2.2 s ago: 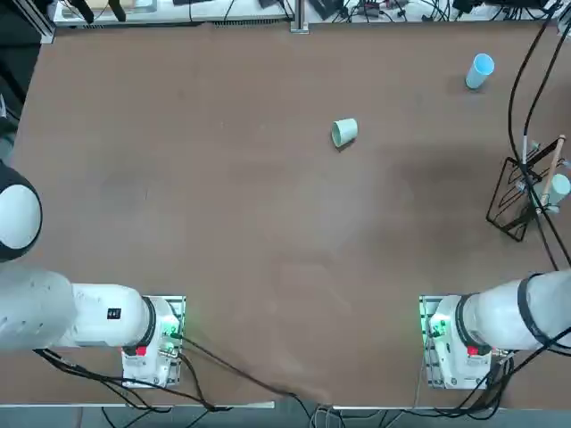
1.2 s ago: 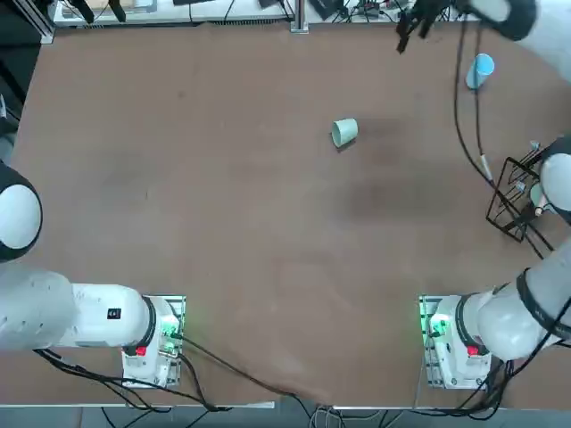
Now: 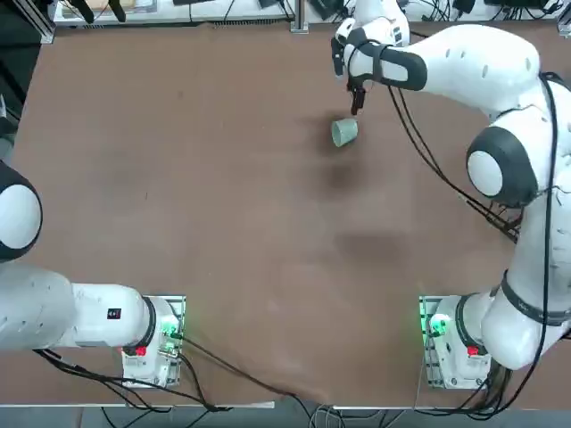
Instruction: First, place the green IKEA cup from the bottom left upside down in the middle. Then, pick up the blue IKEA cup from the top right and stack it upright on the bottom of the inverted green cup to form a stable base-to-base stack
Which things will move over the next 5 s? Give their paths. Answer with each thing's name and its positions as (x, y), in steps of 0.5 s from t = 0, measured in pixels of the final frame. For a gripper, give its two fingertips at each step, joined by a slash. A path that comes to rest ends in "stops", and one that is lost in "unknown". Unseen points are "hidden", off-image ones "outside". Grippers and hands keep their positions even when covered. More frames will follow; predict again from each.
green cup: (344, 132) (344, 132) (344, 131) (344, 131) (344, 131) (344, 131) (344, 130) (348, 124) (363, 109) (398, 94) (432, 92)
right gripper: (354, 113)/(350, 90) (354, 123)/(346, 102) (355, 132)/(345, 111) (355, 134)/(345, 114) (354, 137)/(344, 116) (353, 139)/(344, 119) (353, 138)/(345, 119) (357, 132)/(348, 113) (372, 117)/(364, 98) (408, 101)/(401, 82) (438, 100)/(436, 81)

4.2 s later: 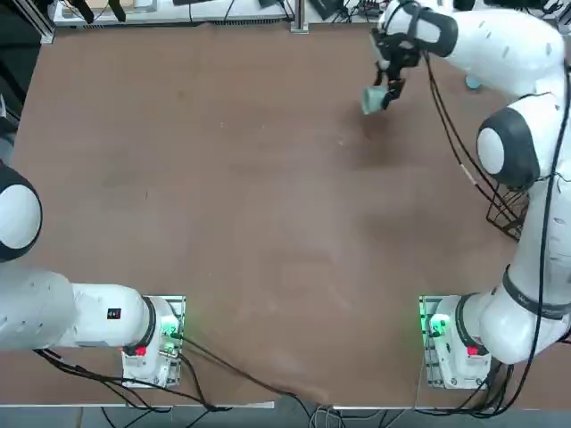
green cup: (375, 99) (422, 88) (443, 96) (447, 115) (438, 137) (435, 144) stops
right gripper: (385, 108)/(377, 88) (432, 95)/(426, 76) (445, 105)/(446, 85) (447, 124)/(453, 104) (438, 143)/(447, 123) (435, 149)/(445, 129) (435, 145)/(447, 123) (442, 129)/(456, 108) (449, 94)/(466, 71) (467, 62)/(487, 44) (477, 63)/(496, 45)

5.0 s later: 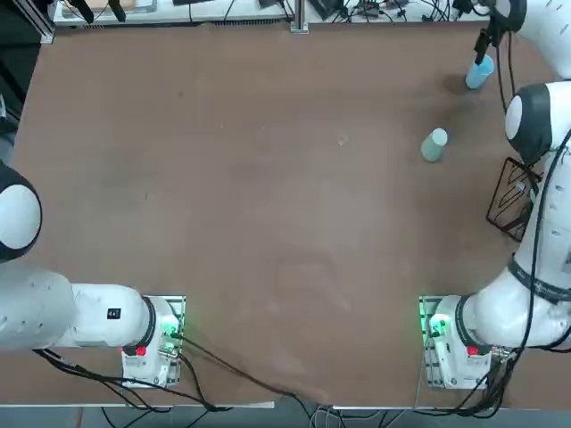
blue cup: (480, 71) (480, 71) (479, 71) (480, 72) (481, 65) (476, 62) (469, 76) (463, 96) (459, 108) (455, 118) (451, 128)
right gripper: (477, 63)/(496, 45) (473, 74)/(491, 57) (469, 82)/(486, 67) (470, 83)/(480, 73) (472, 75)/(480, 67) (467, 68)/(474, 61) (457, 81)/(465, 74) (450, 101)/(458, 95) (445, 113)/(453, 108) (442, 122)/(450, 117) (438, 131)/(447, 126)

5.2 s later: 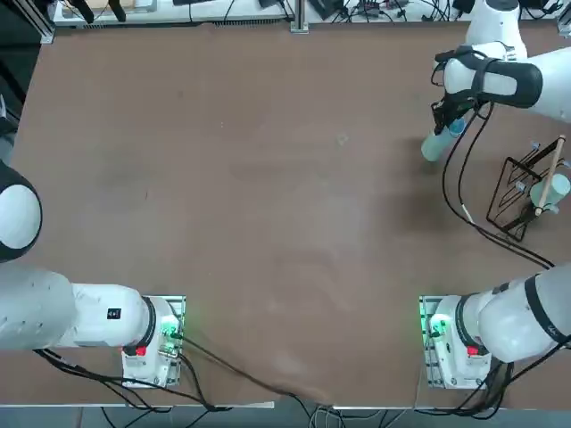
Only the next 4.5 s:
right gripper: (437, 134)/(446, 128) (438, 133)/(447, 128) (437, 133)/(447, 128) (434, 132)/(448, 127) (431, 132)/(450, 126) (428, 131)/(451, 126) (436, 104)/(461, 99) (444, 66)/(471, 60) (453, 36)/(483, 32) (460, 17)/(492, 13)

